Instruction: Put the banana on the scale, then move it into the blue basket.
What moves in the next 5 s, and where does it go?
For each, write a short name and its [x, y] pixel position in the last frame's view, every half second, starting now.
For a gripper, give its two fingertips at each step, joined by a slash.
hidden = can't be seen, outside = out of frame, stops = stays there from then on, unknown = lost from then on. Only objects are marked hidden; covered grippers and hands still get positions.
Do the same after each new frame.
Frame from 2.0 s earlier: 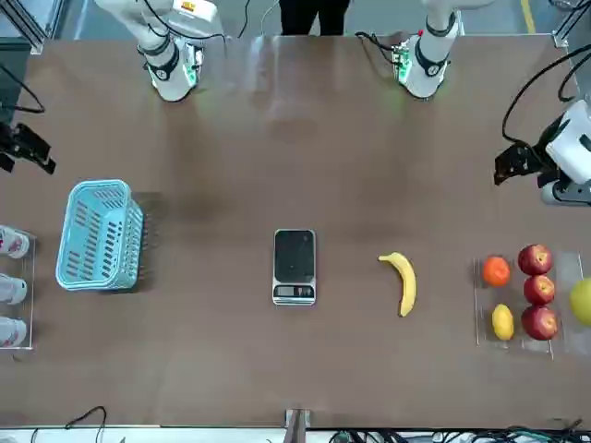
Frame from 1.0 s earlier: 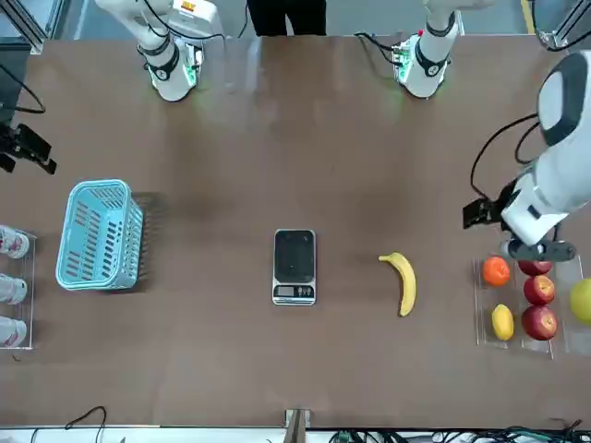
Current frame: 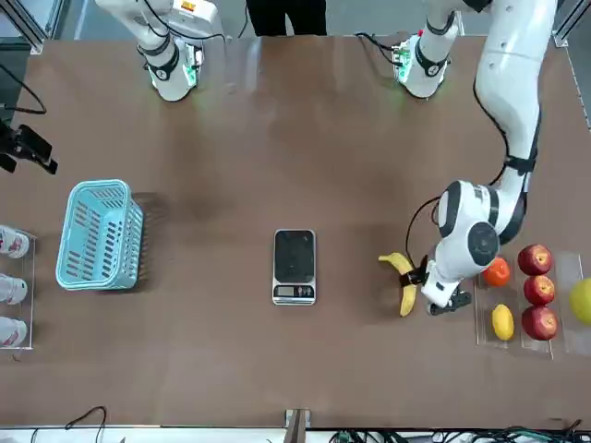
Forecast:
yellow banana: [404, 280] [404, 280] [405, 280] [402, 277] [390, 271] [329, 249] [316, 248] [303, 248] [295, 247] stops
left gripper: [54, 174]/[13, 172] [54, 174]/[13, 172] [54, 174]/[13, 172] [55, 174]/[13, 172] [55, 174]/[14, 172] [56, 175]/[15, 173] [56, 176]/[14, 174] [56, 177]/[14, 175] [55, 177]/[14, 176] [74, 192]/[34, 191] [133, 233]/[99, 233]
right gripper: [402, 281]/[428, 284] [398, 280]/[420, 283] [401, 281]/[416, 283] [398, 278]/[413, 281] [387, 273]/[403, 276] [324, 250]/[340, 254] [311, 249]/[326, 253] [298, 249]/[313, 252] [291, 249]/[310, 254] [329, 254]/[357, 261] [411, 250]/[450, 255]

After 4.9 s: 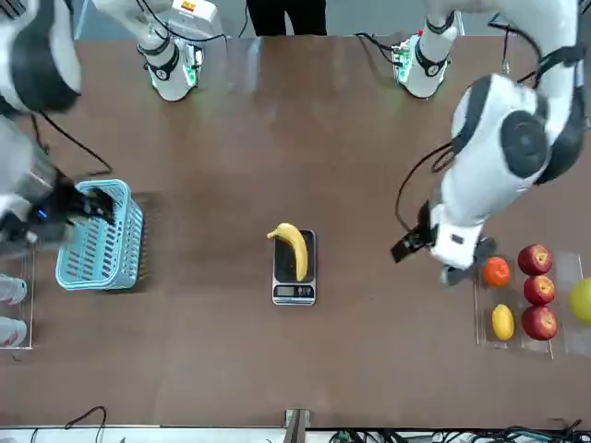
yellow banana: [295, 247] [295, 247] [295, 247] [295, 247] [295, 247] [296, 247] [296, 250] [215, 270] [112, 245] [89, 231] [90, 230]
left gripper: [113, 220]/[78, 220] [212, 284]/[187, 284] [293, 260]/[269, 260] [308, 256]/[286, 256] [306, 255]/[289, 255] [304, 252]/[291, 252] [304, 255]/[290, 255] [227, 267]/[212, 269] [124, 242]/[109, 243] [99, 231]/[86, 231] [102, 230]/[84, 230]
right gripper: [395, 259]/[432, 266] [477, 211]/[519, 212] [519, 164]/[566, 168] [520, 157]/[567, 160] [514, 160]/[560, 162] stops

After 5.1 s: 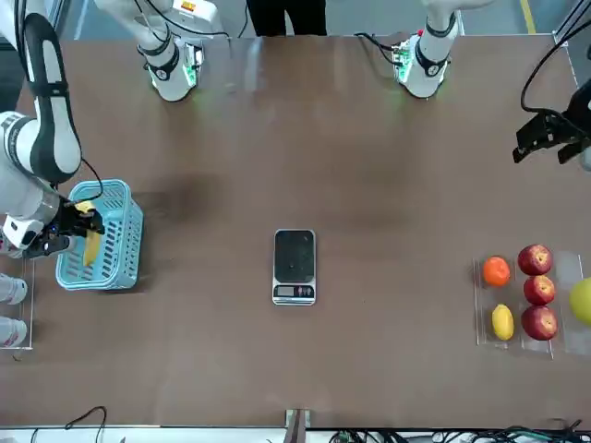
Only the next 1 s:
yellow banana: [90, 230] [114, 231] [119, 229]
left gripper: [103, 230]/[84, 230] [97, 230]/[66, 232] [81, 198]/[41, 199]

